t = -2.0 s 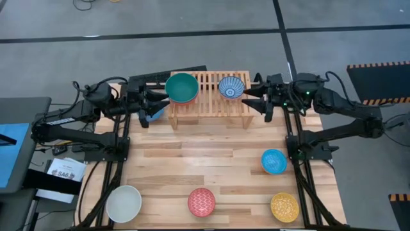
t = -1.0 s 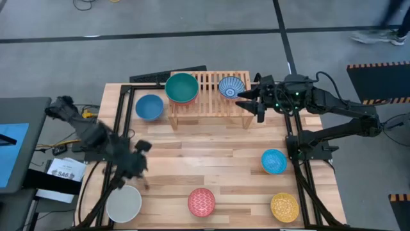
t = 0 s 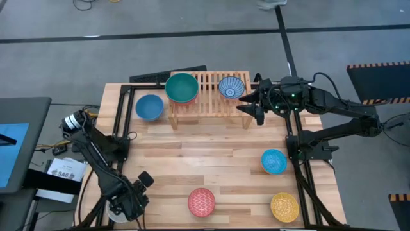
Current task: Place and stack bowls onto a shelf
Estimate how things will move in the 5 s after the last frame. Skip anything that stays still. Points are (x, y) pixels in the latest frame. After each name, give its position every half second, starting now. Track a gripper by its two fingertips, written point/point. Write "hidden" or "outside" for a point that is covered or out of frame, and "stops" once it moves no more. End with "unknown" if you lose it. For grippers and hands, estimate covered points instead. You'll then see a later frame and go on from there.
white bowl: (124, 203) (124, 203) (130, 194) (146, 171) (177, 95) (183, 84) (181, 78) (181, 86) stops
robot's left gripper: (141, 193)/(136, 198) (139, 191)/(135, 195) (141, 191)/(141, 191) (145, 167)/(145, 167) (169, 84)/(169, 84) (174, 79)/(174, 79) (170, 74)/(170, 74) (170, 81)/(170, 81) (169, 80)/(169, 80) (170, 78)/(172, 80) (167, 74)/(173, 77)

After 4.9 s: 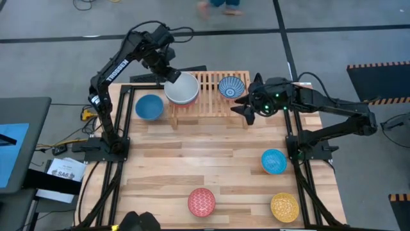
light blue patterned bowl: (274, 162) (274, 162) (274, 162) (274, 162) (274, 162) (274, 162) (274, 162) (274, 162) (273, 159) (250, 141) (229, 95)
robot's left gripper: (168, 76)/(173, 80) (167, 50)/(172, 54) (185, 61)/(187, 68) (187, 84)/(188, 92) stops
robot's right gripper: (231, 109)/(234, 102) (229, 94)/(233, 87) (229, 85)/(232, 78) (232, 87)/(235, 78) (236, 115)/(238, 107) (265, 169)/(273, 164) (264, 178)/(272, 173) (266, 177)/(271, 172) (269, 171)/(269, 170) (250, 166)/(250, 164) (232, 113)/(232, 112)

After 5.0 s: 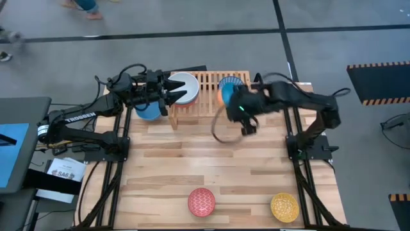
light blue patterned bowl: (229, 95) (230, 86) (230, 83) (230, 83) (230, 83) hidden hidden hidden hidden (229, 85) (229, 85)
robot's right gripper: (232, 113)/(232, 112) (236, 101)/(235, 100) (235, 96)/(235, 95) (234, 98)/(234, 96) (236, 99)/(235, 94) (237, 97)/(236, 88) (232, 98)/(232, 89) (232, 97)/(232, 89) (233, 98)/(233, 87) (233, 93)/(235, 86) (233, 86)/(233, 86)

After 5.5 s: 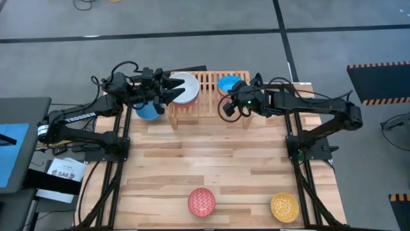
robot's left gripper: (184, 81)/(185, 88) (184, 80)/(185, 88) (184, 80)/(185, 87) (184, 80)/(185, 87) (184, 80)/(185, 87) (186, 86)/(187, 94) (187, 88)/(187, 95) (187, 87)/(187, 94) (187, 87)/(187, 94) (188, 92)/(188, 99) (188, 91)/(188, 98)
robot's right gripper: (228, 91)/(228, 91) (228, 93)/(228, 93) (235, 68)/(235, 68) (222, 73)/(222, 73) (223, 68)/(223, 68) (238, 95)/(239, 94) (239, 106)/(240, 105) (261, 176)/(261, 168) (286, 194)/(287, 184) (286, 199)/(288, 189) (286, 199)/(288, 189)

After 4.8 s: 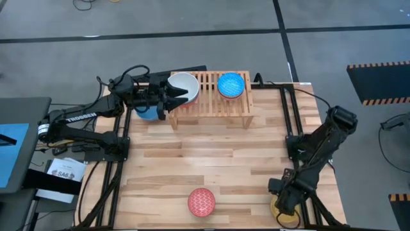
yellow patterned bowl: (284, 207) (284, 207) (286, 206) (254, 167) (237, 91) (233, 80) (233, 81) stops
robot's right gripper: (285, 202)/(286, 191) (286, 196)/(287, 192) (287, 195)/(287, 195) (256, 159)/(256, 159) (245, 88)/(246, 88) (243, 80)/(244, 79) (243, 82)/(243, 82) (239, 82)/(244, 81) (251, 78)/(255, 76) (256, 96)/(259, 92) (248, 109)/(248, 103)

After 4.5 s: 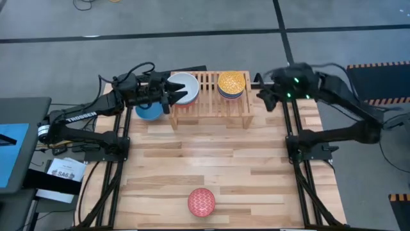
plain blue bowl: (149, 107) (149, 107) (149, 107) (149, 107) (149, 107) (149, 107) (149, 107) (144, 113) (142, 114) (158, 100) (173, 86)
robot's left gripper: (185, 85)/(187, 91) (190, 98)/(190, 106) (191, 104)/(191, 112) (175, 127)/(176, 132) (145, 129)/(151, 133) (146, 121)/(151, 127) (146, 118)/(149, 125) (148, 123)/(149, 124) (144, 131)/(144, 131) (140, 120)/(140, 120) (173, 93)/(173, 93)
robot's right gripper: (256, 96)/(259, 92) (248, 109)/(248, 103) (239, 112)/(240, 107) (239, 112)/(240, 108) (236, 114)/(237, 109) (231, 117)/(232, 113) stops

